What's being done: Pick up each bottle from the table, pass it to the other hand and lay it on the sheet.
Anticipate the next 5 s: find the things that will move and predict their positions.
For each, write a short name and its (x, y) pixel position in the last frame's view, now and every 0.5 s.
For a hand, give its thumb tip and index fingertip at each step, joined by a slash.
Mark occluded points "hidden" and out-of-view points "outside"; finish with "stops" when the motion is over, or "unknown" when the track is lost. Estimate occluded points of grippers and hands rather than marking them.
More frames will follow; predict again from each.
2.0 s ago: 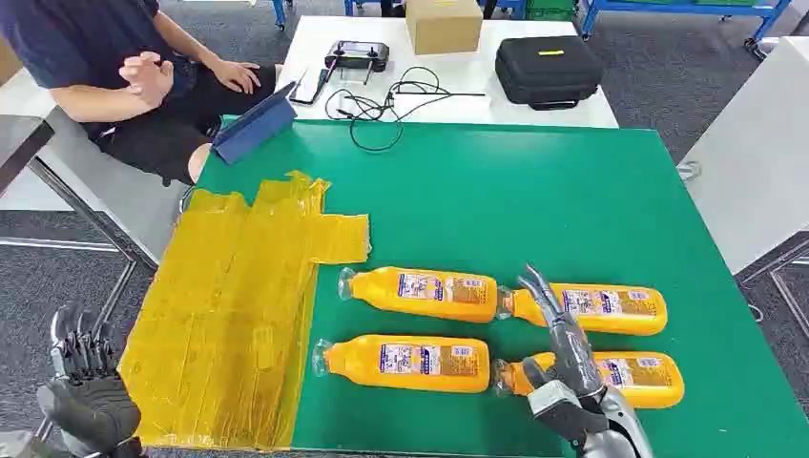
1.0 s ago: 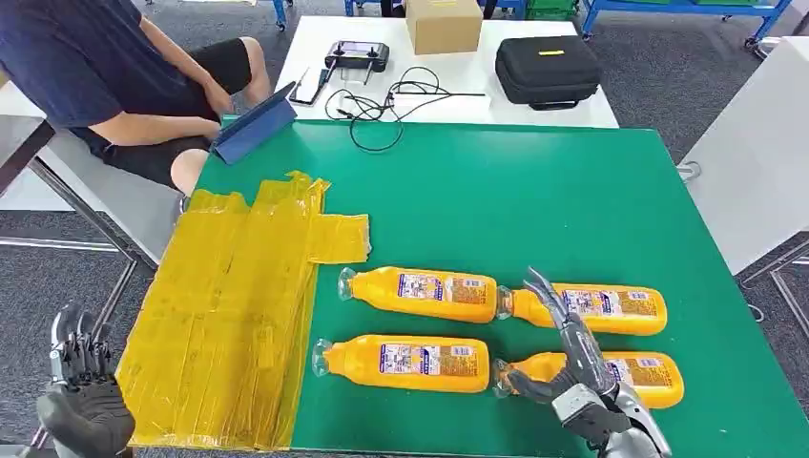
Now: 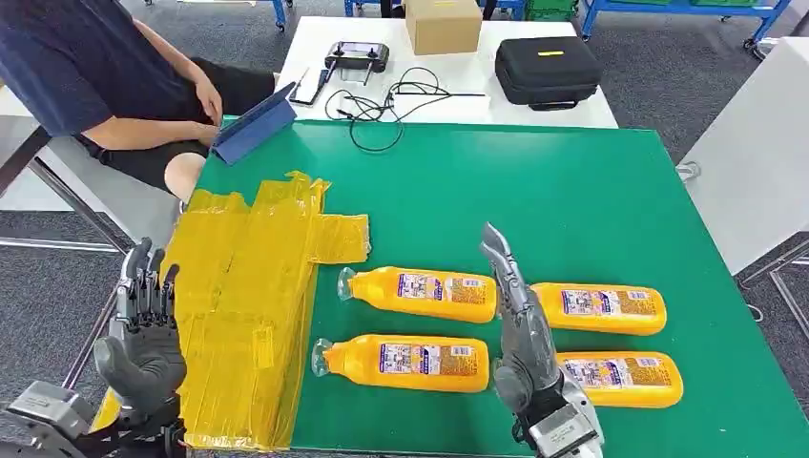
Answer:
orange detergent bottle: (592, 378) (592, 378) (592, 378) (592, 378) (592, 378) (594, 378) (605, 375) (615, 365) (608, 362) (596, 356) (515, 271)
left robot hand: (104, 344)/(174, 267) (119, 337)/(193, 258) (109, 341)/(189, 260) (110, 341)/(193, 261) (107, 342)/(192, 262) (102, 344)/(185, 268) (99, 350)/(181, 275) (101, 356)/(180, 281) (102, 352)/(173, 280) (130, 353)/(161, 282) (186, 340)/(185, 269)
right robot hand: (502, 375)/(484, 244) (450, 369)/(490, 248) (490, 367)/(519, 272) (523, 392)/(545, 303) (552, 403)/(573, 321) (578, 402)/(597, 323) (590, 399)/(613, 337) (600, 394)/(626, 345) (603, 395)/(625, 341) (597, 401)/(605, 315) (511, 318)/(535, 238)
human hand on the left: (220, 129)/(225, 138) (217, 133)/(222, 143) (214, 144)/(216, 158) (214, 140)/(217, 153) (222, 126)/(228, 136) (226, 122)/(234, 131) (224, 131)/(231, 139) (239, 116)/(247, 123) (266, 93)/(276, 102) (232, 124)/(239, 134) (218, 137)/(222, 148)
human hand on the right: (212, 111)/(219, 125) outside (273, 83)/(263, 99) (273, 83)/(263, 99) (262, 71)/(258, 87) (260, 67)/(259, 84) (271, 81)/(263, 97) (266, 76)/(260, 91) (257, 66)/(254, 81) (260, 75)/(255, 89) (267, 80)/(262, 97)

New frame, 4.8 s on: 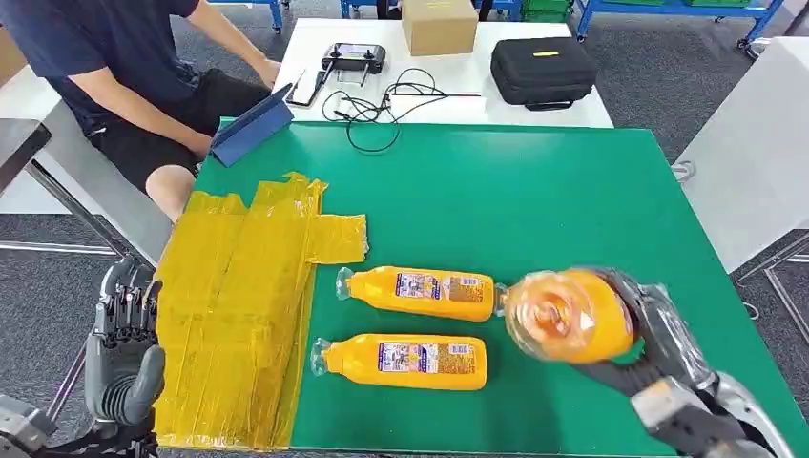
orange detergent bottle: (576, 315) (423, 205) (356, 168) (221, 171) (140, 271) (136, 291) (154, 297) (165, 302) (164, 305) (142, 300) (142, 266)
left robot hand: (155, 352)/(158, 282) (233, 321)/(225, 251) (279, 306)/(291, 232) (244, 281)/(247, 213) (220, 310)/(215, 232) (223, 318)/(217, 237) (232, 325)/(226, 254) (238, 329)/(231, 261) (233, 332)/(230, 264) (193, 316)/(192, 259) (189, 286)/(152, 242)
right robot hand: (575, 364)/(589, 271) (416, 248)/(455, 190) (358, 225)/(389, 166) (249, 245)/(273, 171) (215, 311)/(204, 238) (216, 330)/(203, 254) (236, 344)/(215, 259) (247, 352)/(223, 265) (247, 364)/(230, 272) (339, 340)/(365, 233) (400, 349)/(399, 237)
human hand on the left: (216, 140)/(220, 152) (220, 132)/(226, 142) (267, 94)/(277, 101) (222, 119)/(231, 128) (217, 132)/(223, 143) (222, 122)/(227, 132) (221, 121)/(227, 131) (217, 131)/(222, 141) (215, 137)/(219, 148) (238, 109)/(243, 119) (228, 121)/(233, 130)
human hand on the right: (278, 68)/(272, 87) (252, 97)/(248, 113) (244, 80)/(248, 92) (245, 89)/(241, 104) (270, 73)/(266, 90) (244, 98)/(240, 112) (232, 99)/(229, 114) (197, 52)/(209, 69) (277, 66)/(271, 86) (241, 101)/(239, 114) (240, 98)/(236, 113)

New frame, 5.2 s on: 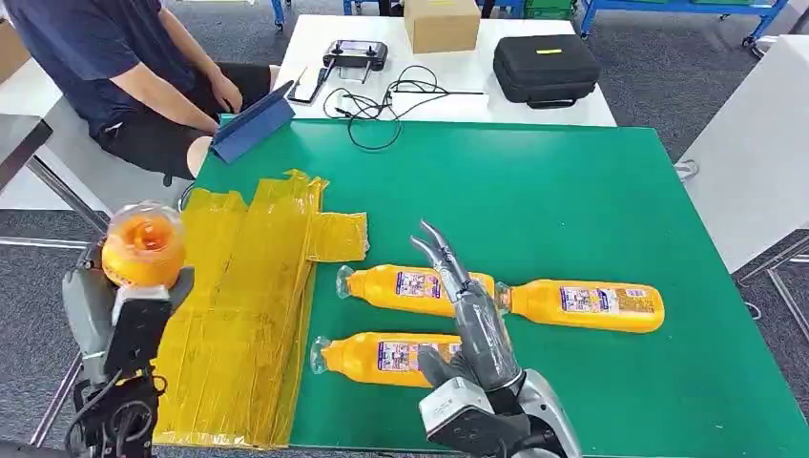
orange detergent bottle: (143, 253) (192, 240) (231, 305) (238, 314) (241, 316) (243, 312) (244, 310) (244, 310) (228, 298) (188, 267) (160, 224)
orange detergent bottle: (403, 362) (403, 362) (403, 362) (403, 362) (403, 362) (403, 362) (403, 362) (403, 362) (402, 358) (400, 347) (399, 340)
left robot hand: (187, 273)/(137, 235) (225, 263)/(187, 215) (253, 326)/(238, 277) (259, 337)/(245, 285) (270, 333)/(249, 278) (283, 320)/(251, 261) (244, 323)/(203, 258) (127, 352)/(83, 277) (57, 369)/(10, 288) outside outside
right robot hand: (425, 353)/(412, 239) (444, 361)/(417, 242) (441, 347)/(407, 238) (418, 330)/(385, 231) (396, 318)/(367, 227) (374, 309)/(350, 226) (371, 320)/(355, 244) (393, 362)/(393, 292) (407, 383)/(415, 320) (407, 372)/(413, 318) (406, 365)/(411, 317)
human hand on the left: (224, 125)/(229, 134) (216, 134)/(221, 144) (249, 104)/(255, 113) (229, 121)/(235, 131) (220, 129)/(225, 139) (218, 131)/(224, 142) (214, 123)/(219, 134) (207, 99)/(211, 110) (194, 108)/(194, 124) (175, 168)/(165, 193) (164, 204)/(153, 235)
human hand on the right: (239, 96)/(235, 113) (277, 68)/(272, 86) (248, 97)/(244, 110) (246, 97)/(241, 112) (254, 89)/(249, 106) (268, 76)/(263, 94) (270, 76)/(264, 94) (251, 96)/(246, 110) (233, 89)/(227, 101) (216, 42)/(208, 52) (205, 17)/(196, 27)

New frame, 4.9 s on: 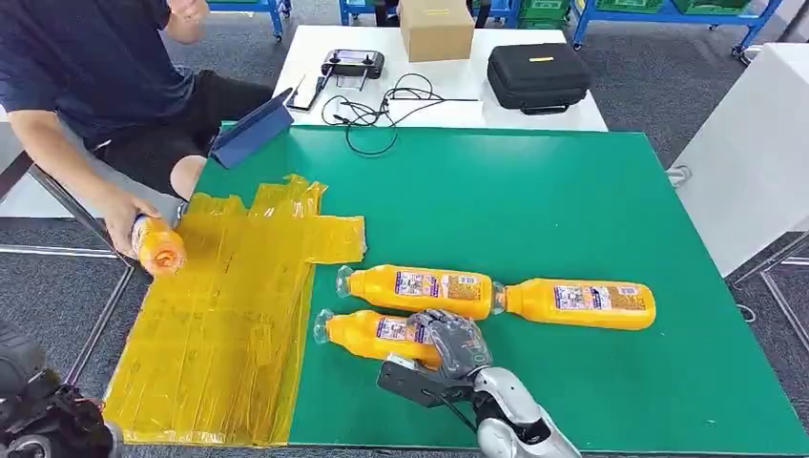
orange detergent bottle: (155, 243) (180, 148) (250, 111) (293, 109) (299, 104) (305, 99) stops
orange detergent bottle: (398, 339) (400, 342) (402, 341) (400, 317) (396, 280) (391, 243) (310, 199) (177, 152) (76, 268) (164, 205) (167, 205)
tablet with blue cover: (254, 125) (254, 125) (254, 125) (254, 125) (254, 125) (254, 125) (254, 124) (254, 123) (254, 120) (283, 81) (281, 83)
left robot hand: outside outside outside outside outside (167, 307)/(206, 243) (171, 280)/(208, 228) (178, 235)/(212, 202) (120, 272)/(125, 216) (131, 261)/(147, 213) (149, 259)/(157, 211)
right robot hand: (407, 363)/(411, 318) (402, 370)/(414, 313) (406, 369)/(418, 315) (409, 350)/(420, 298) (408, 322)/(420, 265) (407, 295)/(420, 232) (344, 268)/(359, 197) (238, 243)/(257, 159) (142, 316)/(126, 235) (212, 266)/(221, 185) (214, 263)/(224, 188)
human hand on the left: (159, 215)/(142, 248) (185, 157)/(198, 186) (248, 89)/(262, 107) (264, 72)/(276, 88) (233, 96)/(250, 115) (202, 120)/(225, 143) outside outside (204, 119)/(234, 137) (268, 78)/(288, 95) (242, 101)/(256, 118)
human hand on the right: (202, 4)/(192, 13) (218, 70)/(212, 84) (229, 97)/(224, 112) (243, 92)/(237, 107) (260, 82)/(254, 99) (278, 72)/(270, 92) (286, 64)/(280, 84) (288, 57)/(284, 77) (274, 75)/(269, 90) (281, 42)/(286, 58) outside

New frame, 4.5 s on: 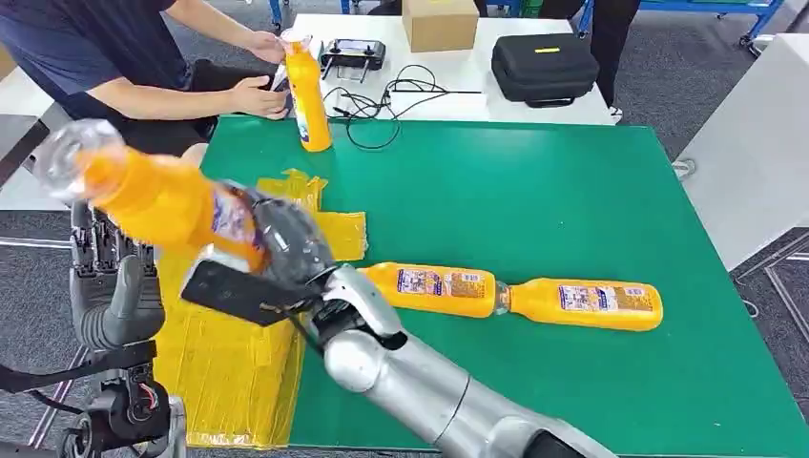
orange detergent bottle: (164, 205) (167, 205) (169, 205) (162, 217) (150, 240) (147, 245) (149, 246) (153, 250) (193, 265) (242, 283) (289, 303)
left robot hand: (131, 261)/(147, 213) (149, 259)/(157, 211) (167, 258)/(168, 210) (181, 258)/(174, 209) (190, 264)/(174, 208) (200, 268)/(174, 206) (193, 262)/(172, 208) (194, 260)/(174, 209) (228, 278)/(208, 225) (270, 302)/(250, 245) (311, 330)/(292, 264)
right robot hand: (212, 266)/(221, 185) (214, 263)/(224, 188) (216, 261)/(226, 192) (211, 269)/(216, 202) (204, 287)/(209, 221) (201, 291)/(208, 229) (202, 291)/(209, 228) (207, 301)/(211, 224) (275, 280)/(278, 208) (357, 251)/(362, 189) (423, 228)/(427, 174)
human hand on the left: (268, 78)/(288, 95) (242, 101)/(256, 118) (216, 124)/(224, 142) (201, 136)/(203, 156) (203, 135)/(204, 156) (206, 133)/(205, 155) (205, 134)/(204, 155) (206, 133)/(205, 156) stops
human hand on the right: (281, 42)/(286, 58) outside outside (179, 11)/(167, 15) (203, 54)/(194, 69) (152, 81)/(142, 97) (114, 76)/(98, 91) (116, 74)/(99, 89) (145, 72)/(133, 87) (182, 70)/(173, 86) (212, 69)/(207, 86)

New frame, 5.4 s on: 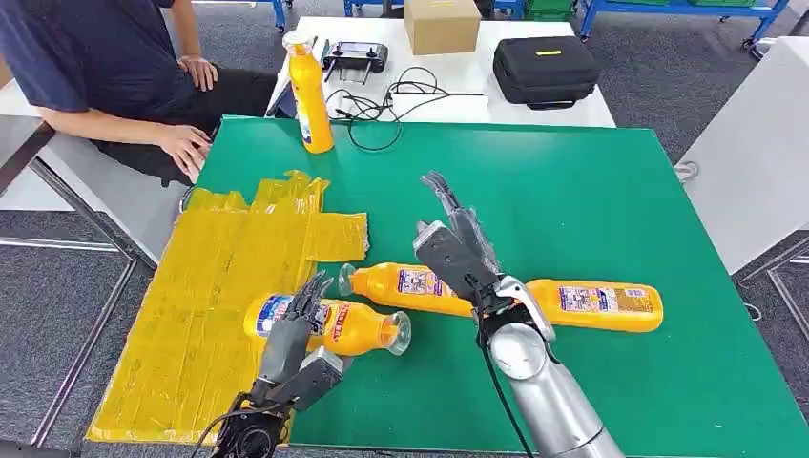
orange detergent bottle: (325, 324) (341, 326) (341, 326) (341, 326) (299, 262) (245, 182) (241, 138) (274, 125) (283, 123) stops
orange detergent bottle: (420, 290) (420, 290) (420, 290) (420, 290) (418, 287) (416, 285) (399, 288) (378, 294) (376, 253) (281, 231) (188, 235)
left robot hand: (344, 363)/(329, 277) (370, 371)/(349, 286) (290, 334)/(277, 254) (210, 298)/(204, 222) (186, 289)/(187, 210) (177, 287)/(184, 203) (153, 297)/(158, 222) (133, 316)/(126, 245) (133, 311)/(175, 260) (153, 323)/(177, 272) (183, 322)/(170, 265)
right robot hand: (420, 228)/(422, 178) (416, 230)/(420, 182) (421, 249)/(434, 205) (426, 268)/(448, 227) (418, 281)/(440, 240) (407, 292)/(426, 250) (390, 303)/(404, 262) (373, 311)/(383, 272) (376, 281)/(389, 237) (309, 269)/(312, 210) (243, 277)/(235, 210)
human hand on the left: (210, 137)/(206, 159) (198, 132)/(200, 147) (227, 179)/(229, 197) (256, 227)/(258, 248) (238, 203)/(237, 229) (208, 161)/(203, 193) (222, 145)/(224, 178) (267, 152)/(281, 178) (246, 130)/(242, 154) (178, 43)/(183, 58) (169, 19)/(179, 32)
human hand on the right: (216, 72)/(211, 89) (215, 72)/(210, 89) (218, 74)/(213, 91) (221, 76)/(216, 93) (218, 73)/(214, 90) (215, 69)/(211, 85) (212, 67)/(208, 82) (210, 67)/(207, 82) (207, 66)/(204, 81) (213, 65)/(209, 80) (205, 40)/(206, 57)

